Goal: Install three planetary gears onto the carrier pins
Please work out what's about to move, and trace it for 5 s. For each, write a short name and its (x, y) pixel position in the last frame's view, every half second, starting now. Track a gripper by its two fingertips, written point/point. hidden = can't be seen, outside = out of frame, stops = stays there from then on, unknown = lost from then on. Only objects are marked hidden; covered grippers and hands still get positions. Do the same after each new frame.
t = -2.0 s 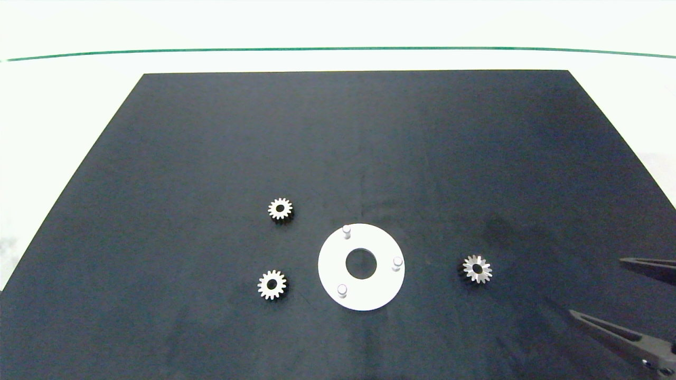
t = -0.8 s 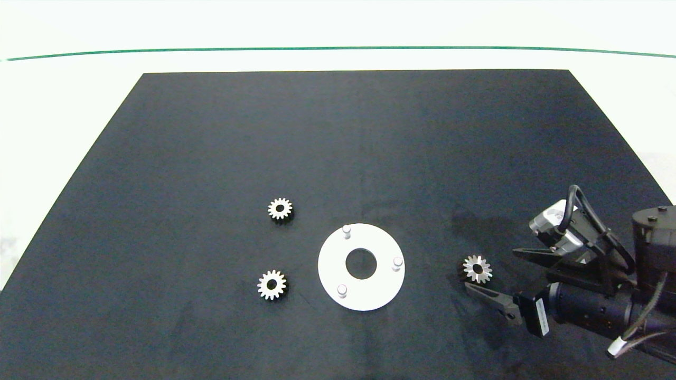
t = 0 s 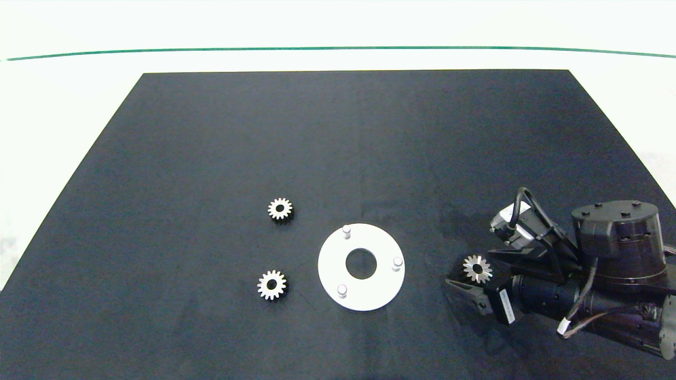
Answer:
small silver gear: (476, 269) (476, 269) (476, 268) (476, 268) (476, 268) (476, 269) (480, 264) (446, 252) (414, 252) (397, 258) (398, 259)
robot's right gripper: (451, 279)/(490, 252) (452, 275)/(483, 253) (454, 273)/(479, 256) (458, 272)/(476, 259) (461, 269)/(472, 261) (465, 268)/(470, 264) (468, 262)/(474, 257) (434, 245)/(441, 239) (402, 250)/(408, 244) (386, 257)/(392, 252) (390, 257)/(396, 252)

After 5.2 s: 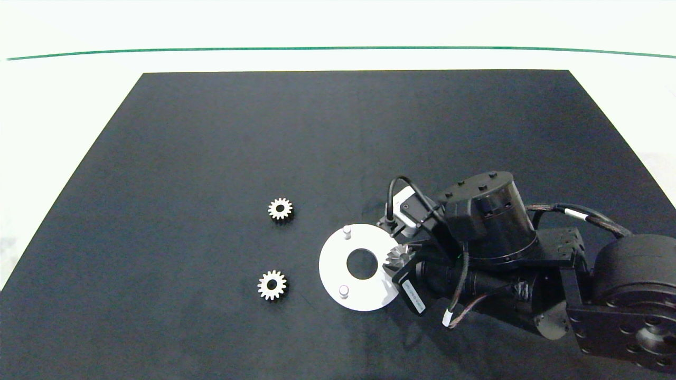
robot's left gripper: outside outside outside outside outside outside outside outside outside outside (31, 315)/(103, 376)
robot's right gripper: (394, 257)/(400, 251) (378, 276)/(418, 239) (375, 273)/(420, 234) (374, 261)/(420, 222) (403, 253)/(453, 212) (414, 242)/(465, 205) (408, 250)/(456, 214) (401, 249)/(448, 214) (400, 242)/(447, 210) (497, 198)/(562, 170) outside

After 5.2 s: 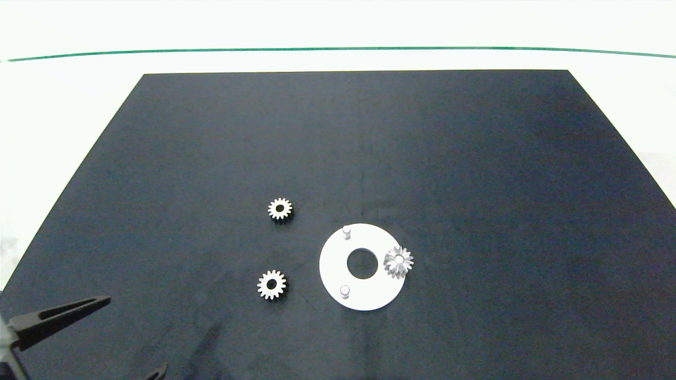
robot's left gripper: (94, 302)/(154, 364) (191, 278)/(239, 334) (219, 275)/(263, 324) (232, 270)/(275, 316) (249, 265)/(288, 305) (254, 268)/(287, 301) (257, 271)/(284, 298) (264, 275)/(284, 295) (269, 278)/(282, 293) (272, 282)/(278, 289) (273, 285)/(275, 287)

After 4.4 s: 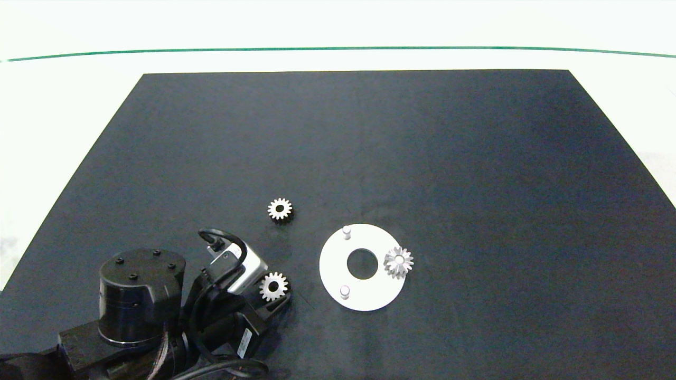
small silver gear: (274, 287) (273, 287) (290, 283) (308, 279) (327, 286) (345, 296) stops
robot's left gripper: (271, 281)/(279, 290) (273, 285)/(276, 287) (276, 284)/(277, 286) (304, 273)/(306, 276) (329, 289)/(331, 292) (346, 291)/(347, 293) (352, 288)/(354, 290) (350, 289)/(352, 291) (344, 286)/(346, 288) stops

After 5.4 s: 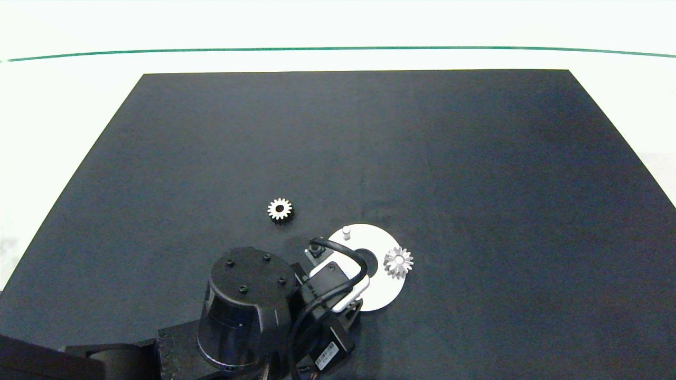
robot's left gripper: (346, 286)/(347, 288) (326, 259)/(370, 316) (316, 252)/(360, 311) (271, 191)/(316, 238) (272, 177)/(314, 215) (273, 189)/(310, 224) (268, 187)/(303, 221) (267, 197)/(301, 232) (266, 196)/(297, 230) (270, 201)/(296, 229) (274, 202)/(295, 224)

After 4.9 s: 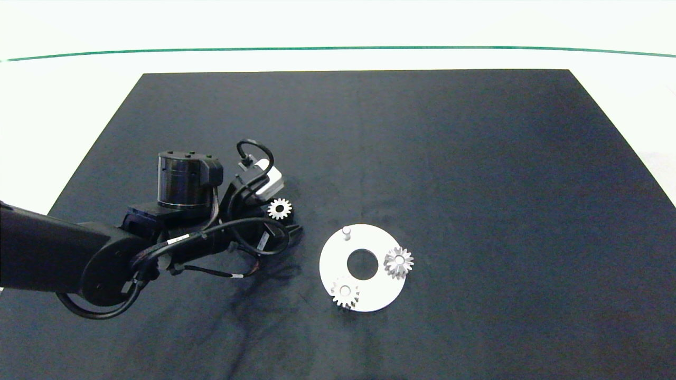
small silver gear: (280, 210) (280, 210) (281, 210) (281, 211) (286, 212) (300, 214) (327, 220) (338, 225) (345, 228) stops
robot's left gripper: (274, 202)/(295, 225) (276, 201)/(292, 218) (278, 205)/(289, 216) (280, 209)/(286, 215) (282, 211)/(285, 214) (302, 211)/(305, 215) (329, 216)/(332, 220) (341, 223)/(345, 227) (347, 225)/(350, 229) stops

